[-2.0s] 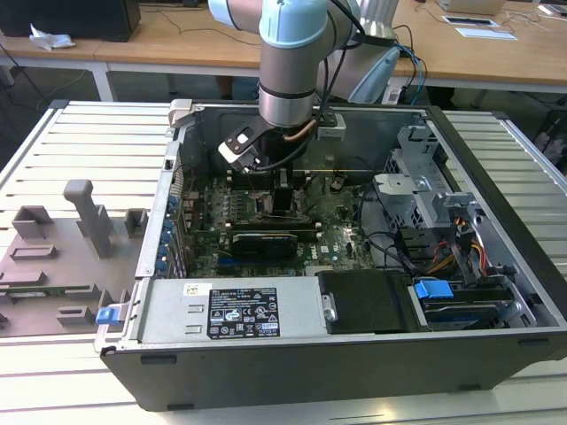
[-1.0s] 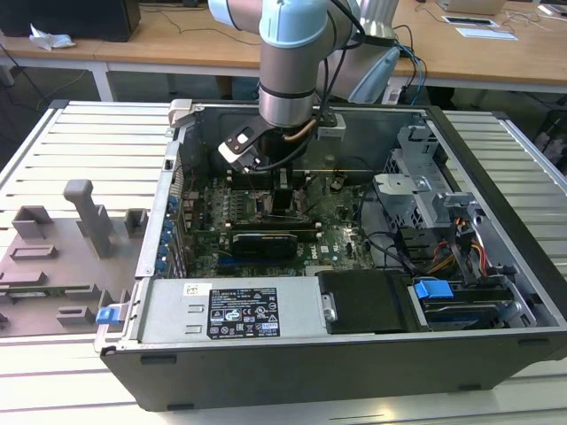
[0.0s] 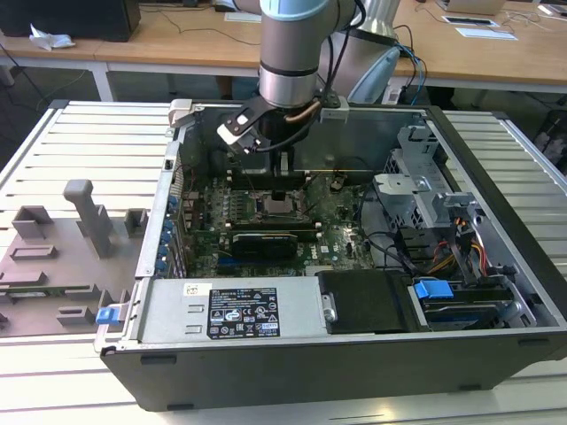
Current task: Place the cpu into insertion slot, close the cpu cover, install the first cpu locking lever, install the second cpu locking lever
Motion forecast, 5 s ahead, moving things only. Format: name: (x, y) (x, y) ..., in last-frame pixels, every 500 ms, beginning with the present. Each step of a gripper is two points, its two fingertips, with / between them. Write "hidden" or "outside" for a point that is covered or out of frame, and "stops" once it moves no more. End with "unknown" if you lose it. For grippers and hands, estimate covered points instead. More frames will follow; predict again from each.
gripper: (279, 202)/(278, 189) (278, 195)/(278, 195) (278, 193)/(278, 193) (279, 191)/(279, 191) (279, 191)/(279, 191) (283, 191)/(283, 191) (286, 191)/(286, 191) (286, 186)/(286, 186) (287, 180)/(287, 180) (288, 174)/(288, 174) (288, 166)/(288, 166)

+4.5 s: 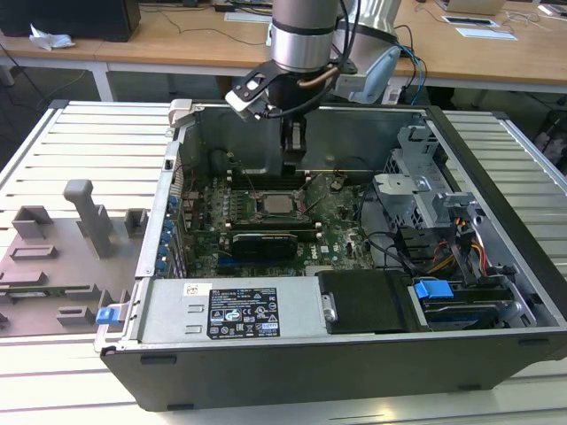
gripper: (288, 174)/(288, 174) (288, 166)/(288, 166) (288, 166)/(288, 166) (289, 166)/(288, 166) (291, 166)/(291, 166) (305, 166)/(305, 166) (316, 166)/(316, 166) (330, 166)/(330, 166) (344, 166)/(344, 166) (357, 166)/(357, 166) (368, 166)/(368, 166)

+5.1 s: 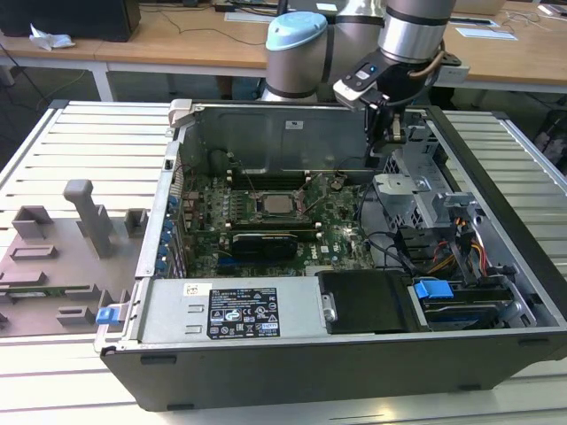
gripper: (369, 166)/(369, 166) (374, 166)/(373, 166) (367, 167)/(367, 166) (362, 170)/(362, 170) (361, 174)/(361, 174) (360, 177)/(360, 177) (359, 180)/(359, 180) (359, 182)/(359, 181) (358, 184)/(358, 184) (357, 186)/(357, 186) (352, 187)/(352, 187)

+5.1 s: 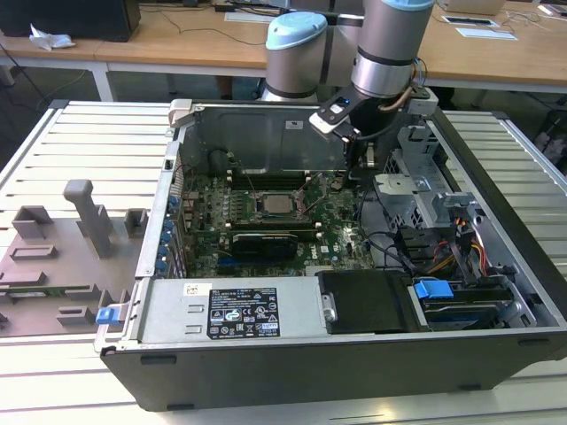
gripper: (350, 187)/(350, 187) (344, 188)/(344, 187) (340, 188)/(340, 188) (337, 188)/(337, 188) (333, 189)/(333, 188) (331, 189)/(331, 189) (329, 190)/(329, 189) (328, 190)/(328, 190) (327, 191)/(327, 191) (327, 192)/(327, 192) (318, 192)/(318, 192)

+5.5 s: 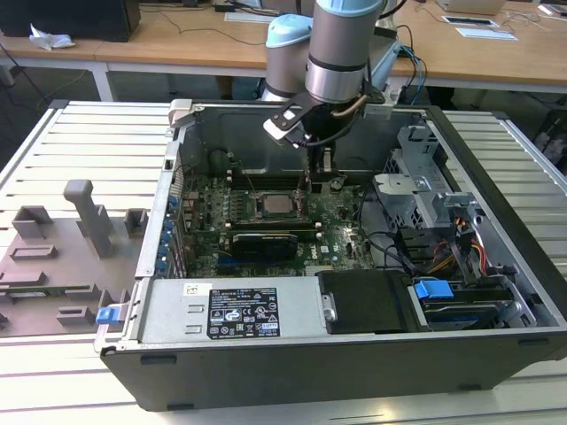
metal CPU socket cover: (298, 195) (297, 195) (292, 197) (281, 202) stops
metal CPU locking lever: (304, 202) (302, 201) (300, 201) (297, 201) (294, 201) (289, 203) (285, 204) (282, 206) (281, 208) (279, 210) (278, 212)
gripper: (314, 192)/(314, 192) (313, 187)/(313, 187) (308, 187)/(308, 187) (304, 187)/(304, 187) (296, 190)/(296, 189) (281, 194)/(281, 194) (272, 196)/(272, 196) (271, 198)/(271, 198) (271, 200)/(271, 200) (269, 201)/(269, 201) (263, 202)/(263, 202)

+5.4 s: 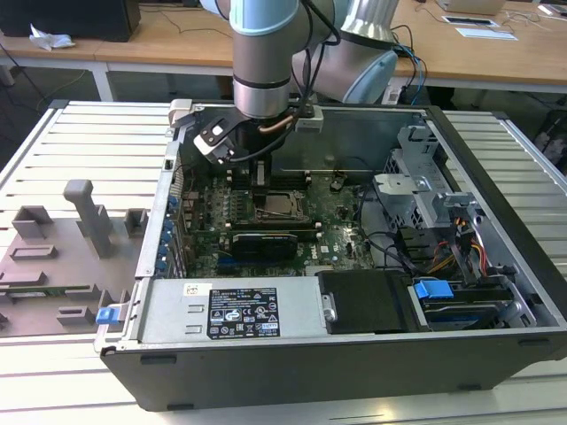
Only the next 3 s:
gripper: (260, 203)/(260, 202) (262, 203)/(262, 202) (269, 202)/(269, 202) (281, 203)/(281, 203) (281, 196)/(281, 196) (282, 192)/(282, 192) (282, 188)/(282, 188)

